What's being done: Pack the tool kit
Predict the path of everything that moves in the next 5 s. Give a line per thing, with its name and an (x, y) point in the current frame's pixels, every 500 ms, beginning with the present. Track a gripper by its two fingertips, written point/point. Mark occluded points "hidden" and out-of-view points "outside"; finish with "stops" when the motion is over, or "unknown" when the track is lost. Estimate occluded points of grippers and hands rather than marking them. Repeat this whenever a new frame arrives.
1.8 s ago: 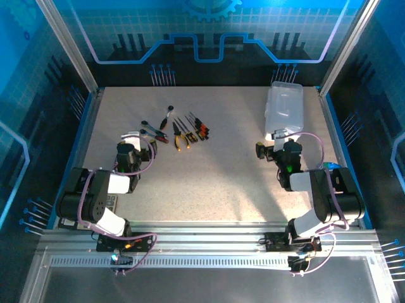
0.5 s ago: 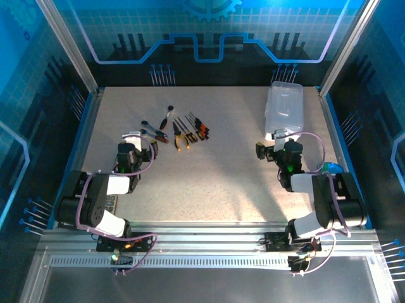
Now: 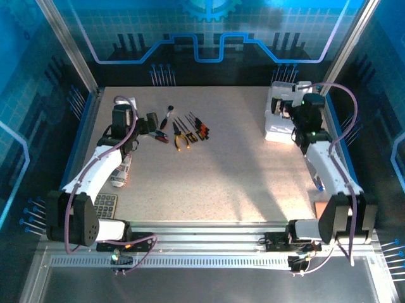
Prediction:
clear plastic toolbox: (284, 112) (284, 112) (285, 113) (279, 118) (264, 129) (248, 140) (240, 145) (239, 145) (238, 145) (238, 140) (238, 140)
robot's left gripper: (129, 121)/(152, 117) (134, 131)/(156, 128) (136, 132)/(159, 130) (138, 134)/(160, 132) (142, 135)/(164, 133) (149, 136)/(170, 135) (157, 135)/(178, 135) (159, 135)/(180, 136) (160, 137)/(181, 138) (160, 137)/(181, 138) (181, 124)/(201, 127)
robot's right gripper: (278, 99)/(302, 99) (286, 103)/(307, 108) (284, 104)/(303, 109) (286, 105)/(300, 109) (272, 119)/(287, 123) (259, 138)/(269, 144) (251, 141)/(257, 148) (252, 142)/(257, 149) (254, 144)/(262, 151) (255, 152)/(264, 160) (258, 139)/(270, 147)

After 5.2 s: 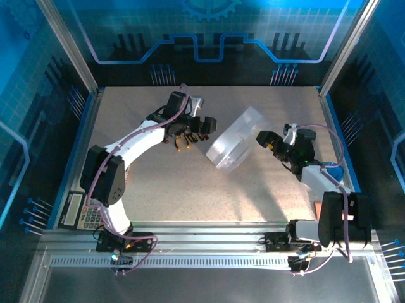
clear plastic toolbox: (238, 140) (238, 140) (238, 143) (238, 145) (232, 146) (232, 146) (232, 146) (232, 146) (232, 145) (235, 144) (237, 142)
robot's left gripper: (196, 123)/(214, 126) (206, 132)/(223, 133) (203, 146)/(220, 148) (199, 148)/(217, 149) (188, 149)/(207, 149) (186, 133)/(205, 132) (213, 134)/(227, 128) (219, 136)/(233, 129) (221, 136)/(237, 130) (226, 135)/(240, 129) (227, 132)/(239, 125)
robot's right gripper: (257, 136)/(268, 145) (254, 127)/(261, 136) (248, 124)/(256, 132) (244, 121)/(252, 129) (242, 120)/(255, 127) (237, 126)/(252, 130) (235, 126)/(249, 132) (235, 124)/(248, 129) (234, 126)/(247, 131) (234, 124)/(246, 129) (237, 121)/(247, 127)

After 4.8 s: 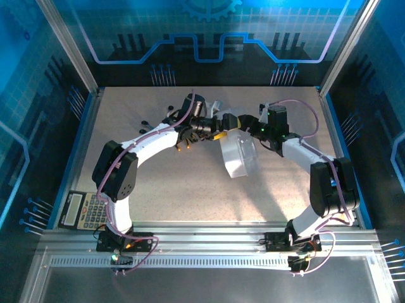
robot's left gripper: (227, 134)/(240, 127) (229, 129)/(240, 121) (227, 129)/(239, 123) (214, 135)/(229, 130) (217, 136)/(232, 130) (220, 136)/(234, 129) (223, 134)/(237, 125) (225, 131)/(237, 122) (226, 129)/(236, 120) (227, 128)/(237, 119) (229, 127)/(238, 118)

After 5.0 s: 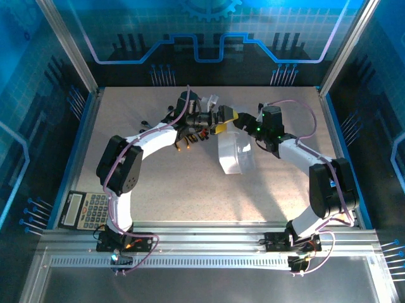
robot's left gripper: (229, 127)/(238, 118) (228, 128)/(234, 122) (225, 132)/(230, 126) (225, 133)/(230, 126) (220, 146)/(227, 136) (205, 131)/(219, 127) (187, 142)/(205, 140) (188, 143)/(206, 141) (202, 134)/(218, 131) (219, 126)/(233, 123) (228, 122)/(240, 118)
robot's right gripper: (235, 120)/(247, 126) (233, 122)/(247, 128) (231, 121)/(246, 126) (233, 123)/(250, 127) (240, 117)/(258, 121) (245, 131)/(266, 133) (239, 139)/(258, 140) (241, 138)/(255, 138) (247, 133)/(258, 138) stops

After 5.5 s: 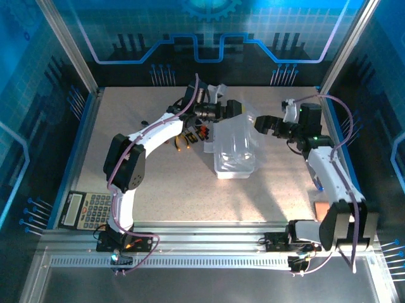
clear plastic toolbox: (237, 141) (237, 141) (238, 141) (237, 143) (251, 141) (254, 138) (254, 135) (254, 137) stops
robot's left gripper: (232, 115)/(244, 111) (239, 111)/(251, 108) (240, 110)/(252, 107) (234, 110)/(247, 107) (221, 117)/(234, 115) (210, 130)/(224, 128) (208, 135)/(223, 132) (208, 134)/(223, 132) (199, 134)/(214, 130) (160, 141)/(179, 135) (165, 148)/(180, 145)
robot's right gripper: (255, 122)/(271, 125) (241, 138)/(263, 130) (240, 145)/(263, 136) (247, 142)/(262, 137) (268, 140)/(283, 140) (271, 134)/(284, 136) (275, 132)/(287, 138) (278, 132)/(293, 139) (283, 129)/(301, 136) (253, 133)/(273, 131) (250, 135)/(269, 133)

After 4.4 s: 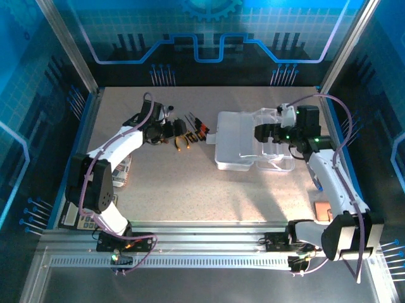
yellow-handled pliers: (180, 137) (179, 137) (179, 137) (183, 136) (193, 130) (202, 125) (210, 121) (215, 120) (221, 119) (231, 129) (226, 134)
robot's left gripper: (165, 137)/(184, 131) (163, 150)/(178, 146) (169, 148)/(179, 147) (171, 148)/(172, 148) (166, 146)/(166, 146) (188, 136)/(189, 136) (201, 132)/(201, 132) (202, 132)/(202, 132) (190, 130)/(199, 130) (161, 135)/(181, 133) (159, 138)/(180, 136)
robot's right gripper: (257, 130)/(277, 129) (250, 135)/(269, 133) (250, 135)/(269, 133) (250, 136)/(269, 134) (250, 135)/(269, 133) (231, 129)/(245, 125) (213, 130)/(224, 128) (208, 131)/(215, 130) (223, 132)/(223, 131) (234, 141)/(235, 141) (229, 145)/(230, 145)

